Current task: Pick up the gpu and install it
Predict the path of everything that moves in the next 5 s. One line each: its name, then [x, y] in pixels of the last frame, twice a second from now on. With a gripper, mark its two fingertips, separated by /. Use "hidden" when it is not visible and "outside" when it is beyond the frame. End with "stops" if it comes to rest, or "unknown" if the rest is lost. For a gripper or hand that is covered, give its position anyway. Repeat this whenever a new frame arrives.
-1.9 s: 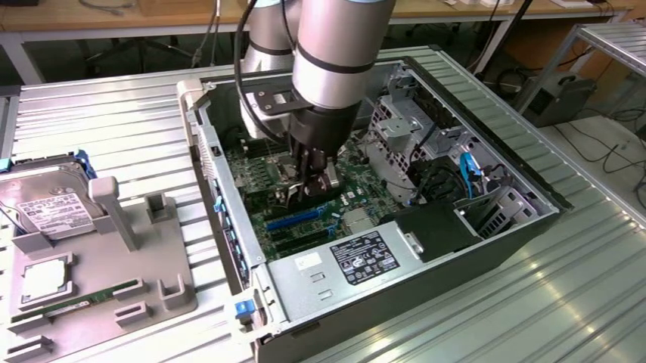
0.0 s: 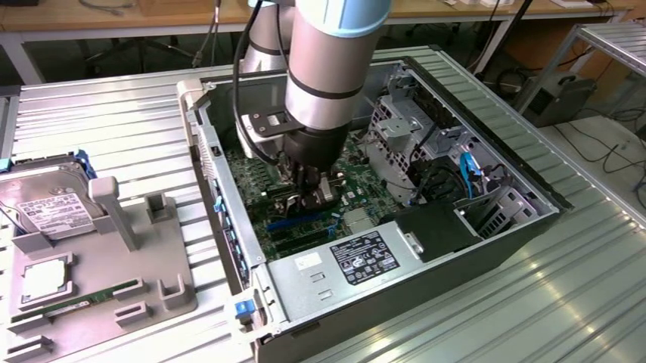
gripper: [347, 196]/[350, 204] [346, 197]/[349, 206] [345, 199]/[348, 208] [344, 200]/[348, 208] [344, 199]/[348, 209] [345, 194]/[349, 206] [346, 187]/[351, 200] [348, 190]/[350, 193] stops

